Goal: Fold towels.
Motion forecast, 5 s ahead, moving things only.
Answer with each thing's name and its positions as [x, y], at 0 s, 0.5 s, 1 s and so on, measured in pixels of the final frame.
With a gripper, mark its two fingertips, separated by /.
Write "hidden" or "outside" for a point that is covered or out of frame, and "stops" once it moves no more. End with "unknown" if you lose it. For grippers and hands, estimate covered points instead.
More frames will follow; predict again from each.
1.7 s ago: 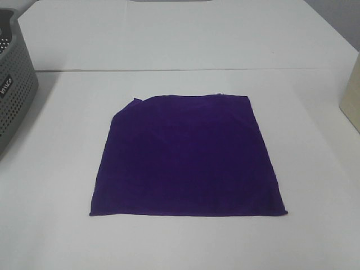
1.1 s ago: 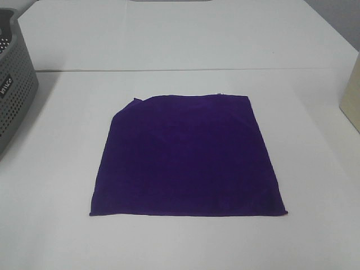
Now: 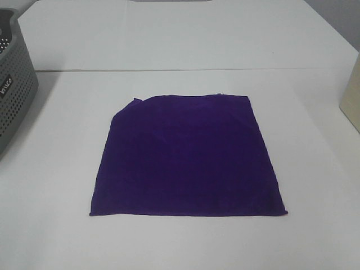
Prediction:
left gripper: outside outside outside [82, 195]/[27, 193] [115, 195]/[68, 196] [126, 192]/[82, 193] [126, 189]/[82, 192] [123, 189]/[77, 193] [121, 188]/[73, 193] [131, 187]/[83, 192] [151, 184]/[108, 188]
right gripper: outside outside outside [313, 144]/[355, 150] [288, 158]/[319, 169] [293, 167]/[322, 183] [292, 176]/[324, 192] [276, 173]/[314, 191] [262, 169]/[304, 190] [246, 165]/[288, 189] [214, 172]/[256, 185]

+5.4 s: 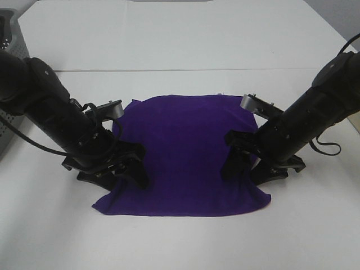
purple towel: [184, 157] [186, 155] [190, 143] [192, 110] [190, 102] [188, 105] [187, 109] [188, 110] [189, 110] [189, 109] [198, 109]
left gripper: [146, 187]/[112, 190] [135, 183]/[130, 183] [142, 154]/[138, 154] [152, 102]/[148, 102] [152, 83]/[147, 83] [152, 89]/[147, 89] [153, 97]/[143, 98] [140, 103]/[118, 103] [124, 108]/[92, 108] [143, 107]/[115, 112] [149, 109]/[139, 112]
right gripper: [223, 177]/[253, 183] [237, 183]/[242, 183] [240, 152]/[244, 153] [237, 93]/[241, 93] [232, 83]/[237, 83] [232, 90]/[238, 90] [230, 101]/[243, 101] [236, 93]/[267, 93] [247, 67]/[283, 68] [249, 67]/[287, 69] [252, 73]/[290, 75]

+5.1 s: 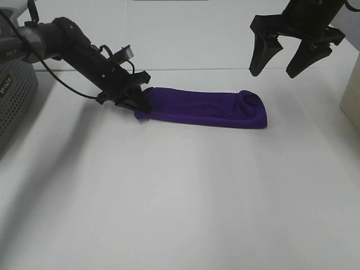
purple towel: [201, 109] [190, 98] [207, 103] [217, 108] [225, 111] stops
left gripper: [150, 110]/[145, 111] [155, 78]/[151, 79] [206, 88]/[202, 88] [230, 90]/[216, 92] [246, 94]/[219, 97] [261, 100]/[236, 105] [279, 81]/[267, 86] [237, 55]/[223, 56] [152, 30]/[124, 26] [144, 27]/[117, 24] [145, 28]/[118, 25]
right gripper: [253, 75]/[291, 77] [258, 57]/[297, 60] [270, 16]/[311, 21] [276, 1]/[318, 7] [275, 0]/[316, 7] [275, 0]/[316, 7] [276, 1]/[316, 6] [263, 11]/[301, 14] [241, 26]/[274, 27] [231, 56]/[258, 59] [235, 70]/[259, 75]

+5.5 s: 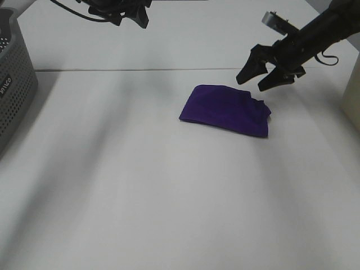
right gripper: [239, 83]/[260, 90] [229, 92]/[250, 101] [225, 101]/[246, 110] [228, 80]/[250, 89] outside outside outside outside outside outside outside

